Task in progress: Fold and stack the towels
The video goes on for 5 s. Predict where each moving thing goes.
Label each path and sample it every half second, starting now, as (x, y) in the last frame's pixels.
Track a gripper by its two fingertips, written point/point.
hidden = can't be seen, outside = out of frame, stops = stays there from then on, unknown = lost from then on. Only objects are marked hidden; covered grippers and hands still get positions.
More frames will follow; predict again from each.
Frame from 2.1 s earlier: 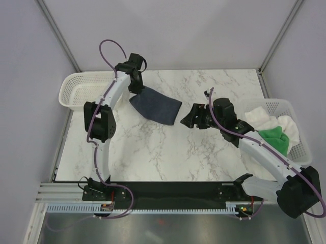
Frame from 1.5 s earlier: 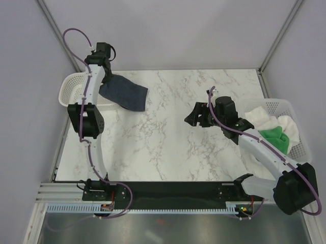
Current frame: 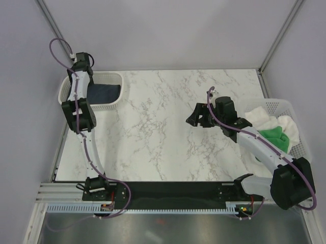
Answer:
green towel: (271, 144) (271, 144) (271, 144) (269, 129) (263, 88) (228, 111) (192, 135) (190, 135) (188, 117) (183, 97) (178, 105)
robot's left gripper: (75, 88)/(86, 86) (138, 77)/(155, 79) (153, 113)/(168, 118) (153, 117)/(168, 122) (150, 99)/(166, 102) (132, 106)/(147, 105) (141, 124)/(153, 122) (166, 130)/(177, 128) (176, 111)/(176, 111) (150, 116)/(158, 113) (153, 116)/(163, 113)
robot's right gripper: (187, 121)/(197, 121) (230, 97)/(242, 104) (270, 121)/(281, 132) (280, 136)/(288, 146) (277, 88)/(277, 88) (195, 108)/(195, 108) (193, 110)/(201, 113) (206, 120)/(214, 123) (204, 107)/(204, 107) (190, 118)/(190, 118) (190, 138)/(193, 138)

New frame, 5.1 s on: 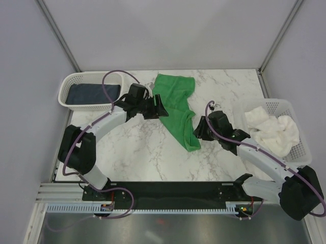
green towel: (176, 107) (176, 107) (176, 107) (176, 107) (176, 107) (170, 116) (168, 119) stops
robot's left gripper: (159, 117)/(167, 115) (156, 116)/(165, 113) (145, 116)/(154, 113) (144, 117)/(153, 115) (139, 116)/(148, 113) (120, 123)/(129, 118) (131, 149)/(140, 142) (137, 155)/(147, 148) (139, 153)/(147, 147) (139, 154)/(141, 152) (140, 153)/(140, 153)
robot's right gripper: (194, 133)/(199, 134) (193, 120)/(198, 122) (187, 113)/(191, 115) (190, 111)/(192, 113) (190, 112)/(190, 112) (143, 141)/(145, 141) (174, 139)/(179, 141) (186, 154)/(193, 160) (187, 154)/(193, 161) (192, 157)/(194, 160) (188, 155)/(192, 160)

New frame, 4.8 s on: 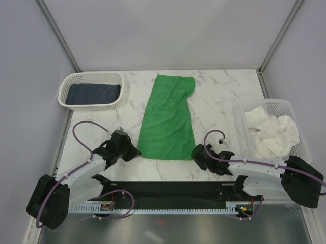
green towel: (168, 119) (168, 119) (170, 117) (174, 115) (176, 96) (176, 68) (179, 49) (178, 79) (175, 112) (172, 108) (174, 111)
robot's left gripper: (140, 153)/(140, 153) (140, 153)/(140, 153) (144, 130)/(144, 130) (128, 85)/(128, 85) (141, 61)/(141, 61) (140, 22)/(140, 22) (139, 39)/(139, 39) (130, 74)/(130, 74) (136, 61)/(136, 61) (142, 67)/(142, 67) (143, 60)/(143, 60)
robot's right gripper: (193, 157)/(195, 160) (186, 156)/(188, 158) (192, 135)/(192, 135) (209, 80)/(209, 80) (218, 52)/(218, 52) (211, 17)/(211, 17) (215, 33)/(215, 33) (226, 65)/(226, 65) (213, 59)/(213, 59) (196, 68)/(196, 68) (203, 58)/(203, 58)

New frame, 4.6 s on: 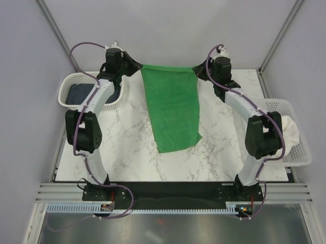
green towel: (172, 107) (174, 112) (176, 116) (180, 131) (183, 128) (193, 131) (222, 140) (217, 137) (214, 140) stops
robot's left gripper: (141, 65)/(141, 65) (143, 62)/(143, 62) (131, 98)/(131, 98) (129, 101)/(129, 101) (130, 98)/(130, 98) (128, 104)/(128, 104) (122, 95)/(122, 95) (148, 108)/(152, 106) (160, 111)/(167, 110) (175, 108)/(180, 111) (181, 119)/(185, 125)
robot's right gripper: (195, 69)/(195, 69) (206, 57)/(206, 57) (226, 99)/(226, 99) (233, 99)/(233, 99) (238, 102)/(238, 102) (238, 106)/(238, 106) (259, 94)/(259, 94) (215, 98)/(215, 98) (207, 99)/(207, 99) (210, 98)/(210, 98) (209, 99)/(212, 104)

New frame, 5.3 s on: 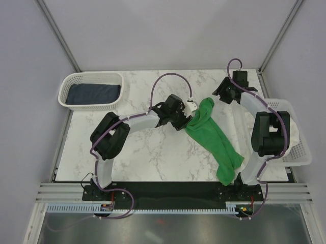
robot's left gripper: (182, 121)/(186, 127) (183, 122)/(186, 128) (185, 123)/(186, 124) (184, 121)/(185, 123) (183, 120)/(184, 123) (182, 120)/(182, 120) (182, 119)/(182, 119) (183, 116)/(183, 116) stops
robot's right gripper: (213, 94)/(220, 99) (209, 94)/(214, 94) (207, 99)/(212, 99) (212, 97)/(214, 97) (212, 97)/(214, 97) (213, 97)/(213, 97) (211, 97)/(215, 97) (208, 101)/(212, 100) (210, 99)/(214, 98) (210, 97)/(214, 96) (212, 96)/(214, 95)

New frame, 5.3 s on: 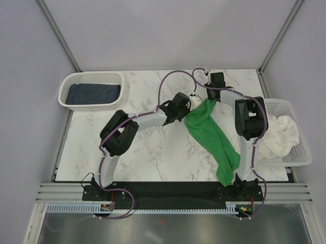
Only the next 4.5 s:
green towel: (213, 139) (206, 131) (194, 120) (187, 118) (189, 128) (190, 135) (188, 132) (182, 129) (175, 118) (172, 114)
robot's left gripper: (182, 112)/(182, 112) (172, 90)/(172, 90) (152, 78)/(152, 78) (147, 106)/(147, 106) (138, 106)/(138, 106) (145, 108)/(145, 108) (135, 109)/(135, 109) (158, 73)/(158, 73) (147, 68)/(147, 68) (150, 74)/(150, 74)
robot's right gripper: (212, 96)/(212, 96) (212, 74)/(212, 74) (214, 62)/(214, 62) (228, 89)/(228, 89) (247, 88)/(247, 88) (239, 98)/(239, 98) (252, 103)/(252, 103) (208, 69)/(208, 69) (193, 62)/(193, 62) (186, 69)/(186, 69)

